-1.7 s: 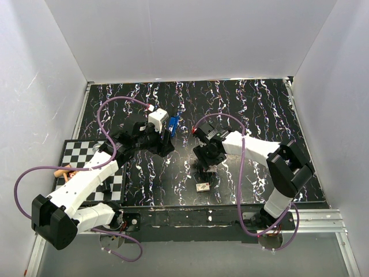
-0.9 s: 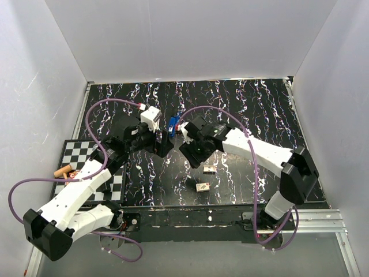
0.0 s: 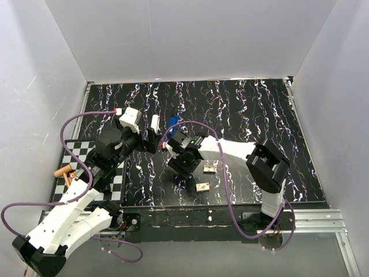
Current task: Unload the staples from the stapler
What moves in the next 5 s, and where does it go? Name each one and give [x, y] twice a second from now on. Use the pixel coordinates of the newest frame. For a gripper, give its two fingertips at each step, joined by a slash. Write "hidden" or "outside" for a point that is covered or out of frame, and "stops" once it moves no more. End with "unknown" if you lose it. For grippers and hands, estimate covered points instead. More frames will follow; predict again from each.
robot's right gripper: [184, 178]/[191, 170] [185, 179]/[191, 172] [187, 177]/[189, 175] [190, 176]/[191, 175] [198, 165]/[199, 164] [204, 163]/[205, 162] [207, 163]/[208, 163] [208, 165]/[209, 165] [207, 165]/[208, 165] [206, 166]/[209, 165] [205, 163]/[209, 162]

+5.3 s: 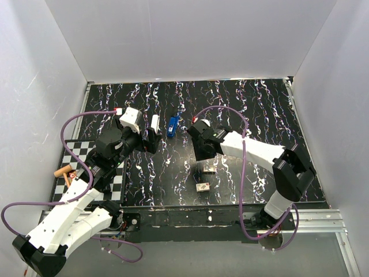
robot's right gripper: [199, 159]/[204, 158] [177, 159]/[185, 157] [168, 163]/[178, 162] [165, 163]/[175, 163] [164, 163]/[175, 163] [163, 162]/[172, 161] [164, 162]/[170, 161] [166, 162]/[169, 161] [167, 161]/[169, 161] [181, 164]/[182, 163] [197, 165]/[199, 165]

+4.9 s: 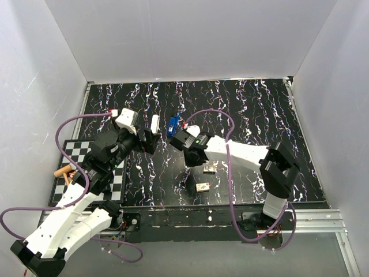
robot's left gripper: [139, 126]/[160, 133] [140, 126]/[161, 134] [140, 126]/[161, 134] [140, 126]/[161, 134] [140, 126]/[161, 134] [140, 126]/[161, 134] [143, 127]/[163, 135] [155, 135]/[172, 144] [165, 152]/[179, 157] [176, 167]/[176, 167] [178, 171]/[178, 172]
robot's right gripper: [193, 164]/[194, 164] [207, 166]/[208, 166] [210, 166]/[212, 166] [212, 166]/[213, 166] [211, 165]/[214, 166] [210, 165]/[214, 165] [213, 163]/[218, 163] [218, 167]/[222, 168] [218, 183]/[222, 183] [217, 192]/[217, 192] [213, 196]/[215, 195]

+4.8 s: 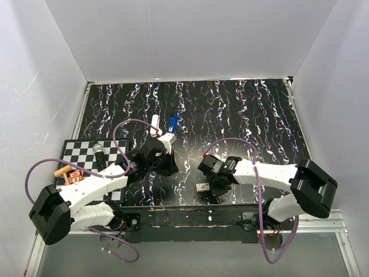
white staple box sleeve: [202, 187] [202, 187] [200, 186] [193, 180] [188, 175] stops
robot's left gripper: [178, 170]/[178, 170] [177, 172]/[178, 173] [177, 173]/[178, 173] [177, 172]/[177, 172] [176, 172]/[176, 172] [173, 174]/[174, 175] stops
robot's right gripper: [215, 195]/[216, 195] [210, 194]/[212, 193] [206, 193]/[210, 191] [198, 186]/[203, 184] [190, 177]/[195, 174] [207, 170]/[212, 169] [217, 166]/[222, 165] [215, 167]/[220, 167] [216, 168]/[218, 167] stops

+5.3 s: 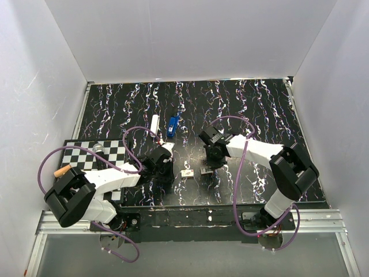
small staple box tray: [207, 170] [202, 171] [200, 171] [200, 172] [200, 172] [199, 173] [198, 173] stops
robot's left gripper: [173, 177]/[174, 177] [175, 176]/[175, 176] [177, 174]/[178, 174] [179, 173]/[179, 173] [180, 173]/[181, 174] [180, 173]/[181, 174] [180, 174]/[181, 174] [181, 174]/[181, 174] stops
robot's right gripper: [212, 169]/[212, 169] [208, 169]/[208, 169] [206, 170]/[206, 170] [206, 170]/[206, 170] [206, 171]/[206, 171] [205, 171]/[205, 171] stops

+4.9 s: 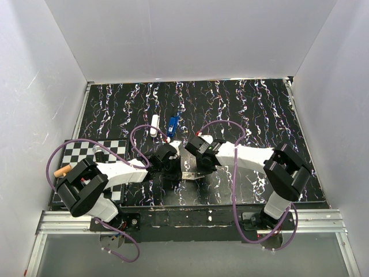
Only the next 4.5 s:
small staple box tray: [198, 175] [198, 176] [197, 177] [196, 177] [195, 178] [194, 178] [195, 178] [195, 178] [193, 178] [191, 179]
robot's right gripper: [203, 173]/[203, 173] [203, 173]/[203, 173] [203, 175]/[203, 175] [201, 176]/[201, 176] [200, 176]/[200, 176] [200, 175]/[203, 175] [205, 172]/[205, 172] [203, 175]/[203, 175] [200, 177]/[200, 177] [196, 177]/[196, 177]

